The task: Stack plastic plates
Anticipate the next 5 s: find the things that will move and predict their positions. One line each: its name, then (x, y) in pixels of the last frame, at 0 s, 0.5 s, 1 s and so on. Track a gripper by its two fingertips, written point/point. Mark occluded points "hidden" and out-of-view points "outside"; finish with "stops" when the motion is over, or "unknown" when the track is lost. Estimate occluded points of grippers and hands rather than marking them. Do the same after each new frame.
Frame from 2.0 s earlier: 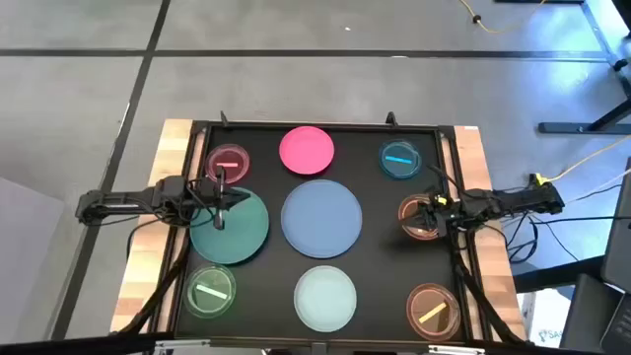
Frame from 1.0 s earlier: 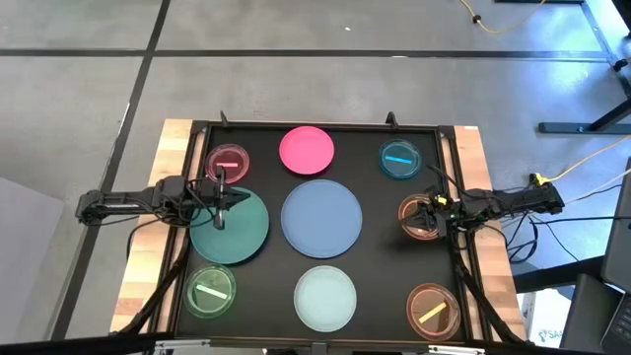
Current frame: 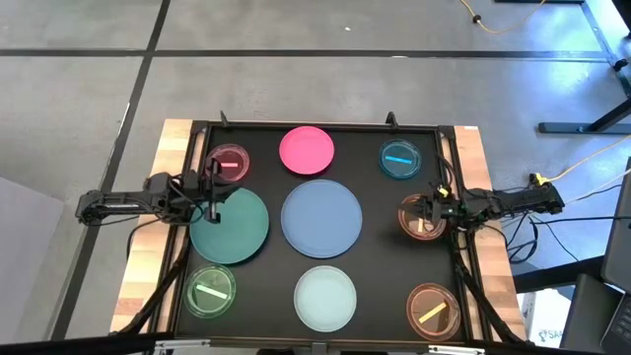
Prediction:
large teal plate: (229, 226) (229, 226) (229, 226) (229, 226) (229, 226) (229, 226) (231, 221) (234, 215) (253, 211) (282, 208) (312, 204)
right gripper: (398, 205)/(398, 207) (393, 201)/(393, 204) (388, 198)/(388, 201) (366, 194)/(367, 199) (310, 205)/(312, 209) (276, 225)/(279, 230) (269, 229)/(273, 234) (269, 230)/(271, 234) (279, 231)/(281, 235) (298, 232)/(300, 237) (317, 234)/(318, 239)

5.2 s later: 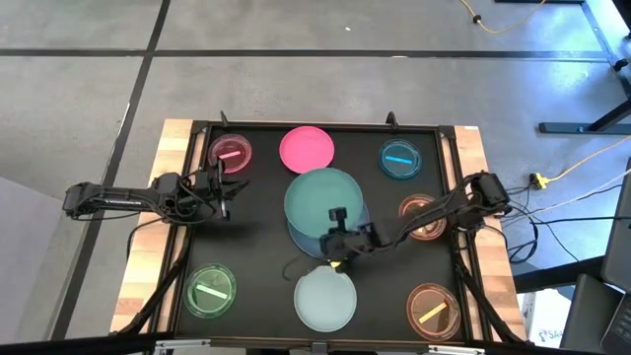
large teal plate: (323, 203) (325, 209) (326, 209) (326, 209) (326, 209) (327, 211) (329, 219) stops
bright pink plate: (307, 150) (307, 150) (307, 150) (307, 150) (307, 150) (309, 151) (316, 153) (322, 150) (306, 162) (283, 145) (281, 151)
right gripper: (324, 235)/(325, 240) (324, 238)/(325, 243) (323, 212)/(325, 221) (325, 157)/(327, 165) (328, 155)/(331, 163) (329, 156)/(331, 160) (334, 149)/(336, 153) (339, 148)/(341, 152) (336, 175)/(338, 179) (332, 177)/(334, 181) (318, 182)/(320, 186)

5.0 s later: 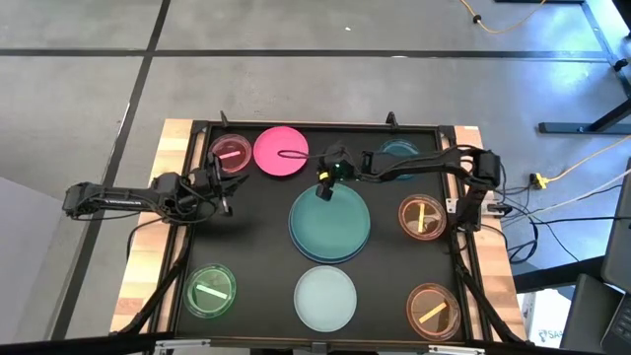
bright pink plate: (281, 151) (281, 151) (281, 151) (281, 150) (279, 149) (283, 163) (307, 195) (320, 208) (327, 215) (328, 221) (331, 222)
left gripper: (249, 174)/(249, 177) (257, 170)/(261, 178) (264, 168)/(271, 178) (267, 166)/(274, 175) (269, 166)/(272, 170) (274, 179)/(277, 183) (292, 213)/(295, 218) (305, 228)/(307, 232) (314, 230)/(314, 236) (308, 218)/(306, 228) (293, 204)/(292, 215)
right gripper: (318, 181)/(320, 185) (307, 193)/(308, 198) (308, 222)/(311, 227) (311, 229)/(316, 240) (310, 228)/(314, 242) (313, 228)/(315, 244) (325, 233)/(327, 251) (330, 241)/(334, 258) (331, 244)/(337, 261) (333, 248)/(339, 264) (338, 259)/(344, 273)

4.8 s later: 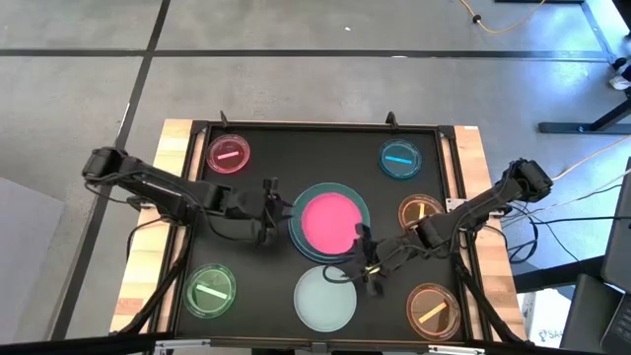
pale mint plate: (325, 299) (325, 299) (325, 299) (347, 309) (339, 300) (331, 260) (329, 228) stops
right gripper: (336, 255)/(342, 270) (341, 266)/(348, 279) (344, 275)/(349, 280) (348, 280)/(351, 283) (343, 272)/(346, 275) (338, 231)/(341, 235) (336, 201)/(339, 205) (335, 195)/(340, 202) (348, 198)/(354, 207) (374, 211)/(380, 219) (399, 224)/(405, 232)

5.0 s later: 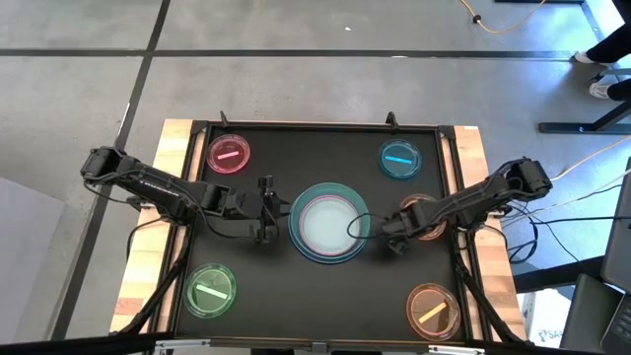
translucent orange plate: (422, 217) (419, 214) (400, 201) (353, 200) (329, 217) (331, 222) stops
right gripper: (399, 224)/(405, 232) (402, 225)/(405, 229) (387, 217)/(390, 221) (353, 216)/(356, 220) (334, 232)/(336, 236) (330, 239)/(333, 245) (359, 212)/(362, 221) (378, 183)/(381, 193) (385, 171)/(387, 180) stops

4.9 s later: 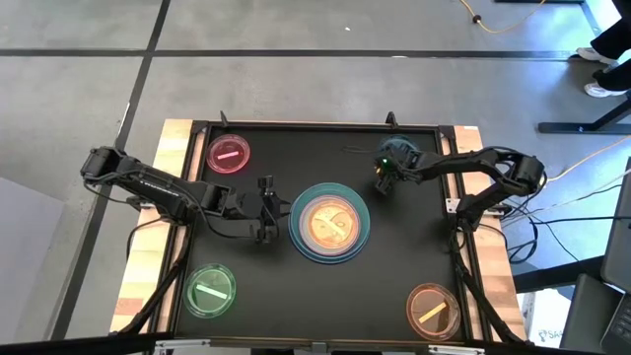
translucent blue plate: (399, 156) (370, 166) (344, 192) (331, 216) stops
translucent orange plate: (433, 312) (433, 312) (433, 312) (433, 312) (433, 312) (433, 312) (433, 312) (433, 312) (428, 311) (404, 300) (371, 261)
right gripper: (387, 171)/(389, 175) (363, 180)/(365, 184) (346, 209)/(348, 212) (337, 235)/(339, 239) (349, 245)/(352, 250) (381, 266)/(387, 271) (408, 284)/(416, 289) (417, 290)/(422, 293) (415, 288)/(419, 291) (398, 276)/(401, 279) (375, 242)/(378, 245)

